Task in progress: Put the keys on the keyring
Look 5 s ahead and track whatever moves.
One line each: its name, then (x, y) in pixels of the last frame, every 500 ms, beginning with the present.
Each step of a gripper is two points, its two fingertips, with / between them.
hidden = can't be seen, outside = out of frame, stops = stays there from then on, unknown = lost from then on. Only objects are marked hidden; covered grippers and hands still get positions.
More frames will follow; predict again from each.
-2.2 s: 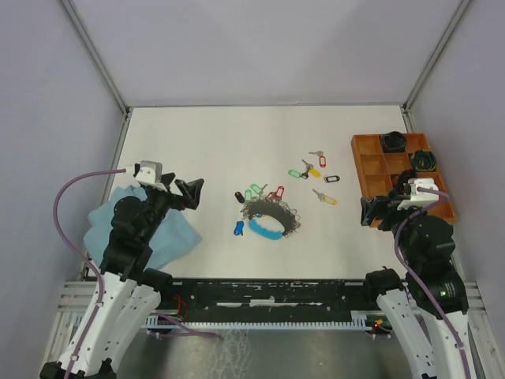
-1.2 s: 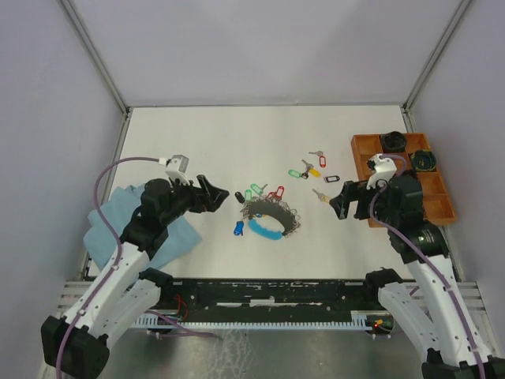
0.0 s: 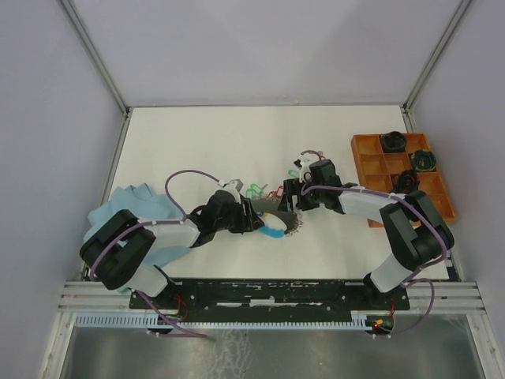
large keyring with blue handle: (271, 217) (269, 223) (264, 224) (263, 224) (262, 225) (261, 226) (259, 226) (261, 224) (258, 227) stops
robot's left gripper: (251, 224)/(263, 223) (241, 215)/(253, 215) (228, 207)/(244, 206) (249, 215)/(262, 211) (257, 222)/(269, 217) (261, 221)/(272, 214) (260, 221)/(265, 218) (262, 218)/(262, 218) (255, 212)/(255, 212) (254, 221)/(263, 219) (257, 223)/(267, 219)
robot's right gripper: (278, 209)/(295, 205) (267, 228)/(283, 224) (274, 219)/(293, 212) (281, 218)/(298, 213) (275, 226)/(289, 223) (264, 227)/(276, 225) (262, 228)/(274, 226) (262, 226)/(274, 225) (267, 224)/(281, 218) (266, 227)/(280, 224) (261, 228)/(273, 226)

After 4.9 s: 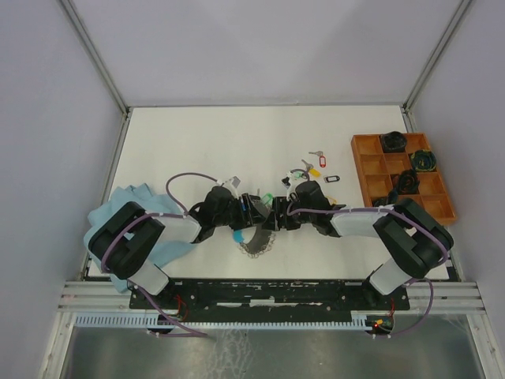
large keyring with blue handle: (255, 228) (254, 227) (255, 228) (255, 228) (255, 226) (250, 218) (242, 201) (235, 195) (232, 196) stops
robot's left gripper: (256, 223)/(266, 220) (260, 221)/(268, 218) (259, 226)/(264, 224) (258, 225)/(261, 223) (261, 224)/(261, 224) (254, 214)/(254, 214) (247, 197)/(247, 197) (239, 190)/(239, 190) (237, 192)/(237, 192) stops
robot's right gripper: (262, 227)/(274, 225) (260, 228)/(271, 227) (260, 228)/(270, 227) (260, 227)/(268, 226) (262, 227)/(272, 225) (270, 211)/(289, 200) (277, 204)/(298, 190) (274, 209)/(292, 192) (268, 210)/(282, 193) (253, 219)/(261, 203) (242, 218)/(245, 208)

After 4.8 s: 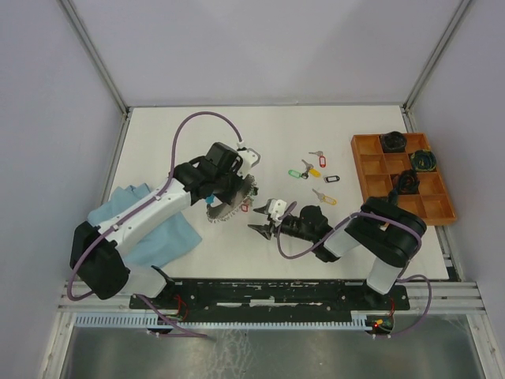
large keyring with blue handle: (231, 198) (231, 197) (232, 197) (232, 197) (232, 197) (232, 197) (232, 197) (234, 198) (240, 210) (251, 220) (252, 220)
robot's left gripper: (235, 195)/(235, 195) (235, 193)/(235, 193) (235, 193)/(235, 193) (235, 194)/(235, 194) (235, 194)/(235, 194) (236, 195)/(236, 195) (236, 195)/(236, 195) (238, 194)/(238, 194) (243, 205)/(244, 206) (242, 212)/(251, 215) (242, 204)/(252, 212)
robot's right gripper: (248, 225)/(252, 211) (242, 211)/(243, 207) (241, 208)/(243, 205) (244, 205)/(246, 201) (244, 205)/(245, 202) (244, 205)/(245, 202) (245, 202)/(245, 202) (248, 203)/(248, 203) (256, 210)/(256, 210) (262, 211)/(262, 211) (263, 212)/(263, 212)

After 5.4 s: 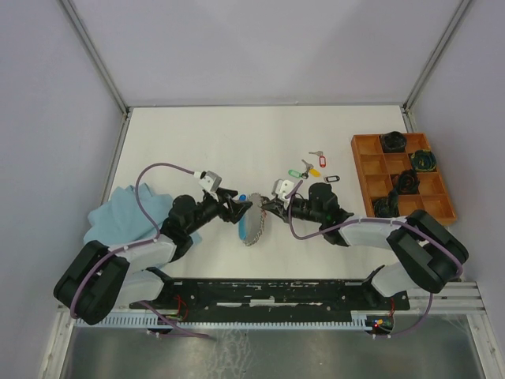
large keyring with blue handle: (252, 219) (254, 218) (252, 220) (250, 223) (249, 225) (248, 225) (247, 226) (246, 227) (245, 228) (246, 226) (249, 223)
robot's left gripper: (238, 192)/(251, 201) (241, 190)/(253, 203) (245, 198)/(254, 213) (251, 207)/(254, 215) (254, 213)/(256, 217) (258, 215)/(258, 215) (256, 213)/(256, 213) (256, 217)/(256, 217) (256, 217)/(256, 217) (256, 215)/(257, 216) (251, 208)/(253, 218)
robot's right gripper: (261, 206)/(261, 206) (258, 203)/(258, 203) (257, 206)/(257, 206) (257, 211)/(257, 211) (257, 214)/(257, 214) (258, 214)/(258, 214) (265, 212)/(265, 206) (260, 214)/(260, 209) (259, 216)/(258, 213) (258, 214)/(258, 214) (257, 207)/(257, 207)

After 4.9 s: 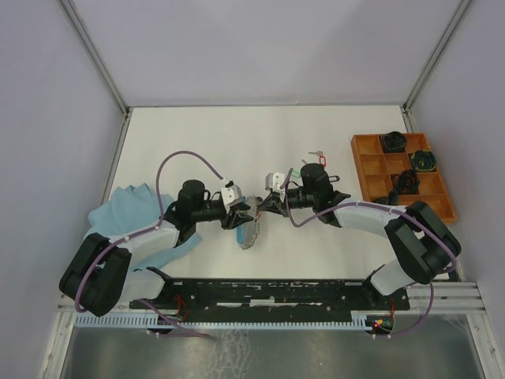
large keyring with blue handle: (249, 223) (249, 222) (249, 223) (249, 223) (246, 222) (242, 221) (238, 220) stops
robot's left gripper: (251, 209)/(253, 218) (251, 205)/(253, 213) (252, 207)/(253, 210) (253, 210)/(253, 210) (251, 210)/(251, 210) (249, 211)/(249, 211) (243, 203)/(243, 203) stops
robot's right gripper: (257, 208)/(257, 208) (256, 208)/(256, 208) (255, 208)/(255, 208) (255, 209)/(255, 209) (264, 209)/(265, 202) (270, 208)/(273, 200) (300, 193)/(309, 187) (321, 179)/(331, 176) (326, 172)/(334, 171) (322, 177)/(327, 176) (321, 182)/(326, 181)

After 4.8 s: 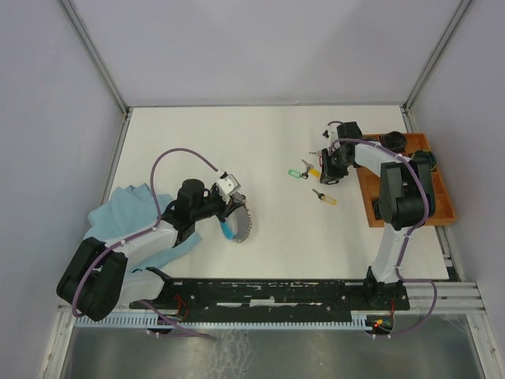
key with black tag: (331, 181) (333, 181) (333, 182) (333, 182) (333, 182) (334, 181) (309, 186) (289, 220) (283, 223) (283, 223) hidden
robot's right gripper: (322, 181)/(325, 181) (320, 181)/(325, 179) (323, 185)/(327, 180) (325, 187)/(328, 181) (325, 185)/(327, 181) (326, 182)/(326, 182) (311, 180)/(311, 180) (287, 212)/(287, 212) (280, 215)/(283, 212) (274, 215)/(279, 208) (274, 219)/(278, 213)

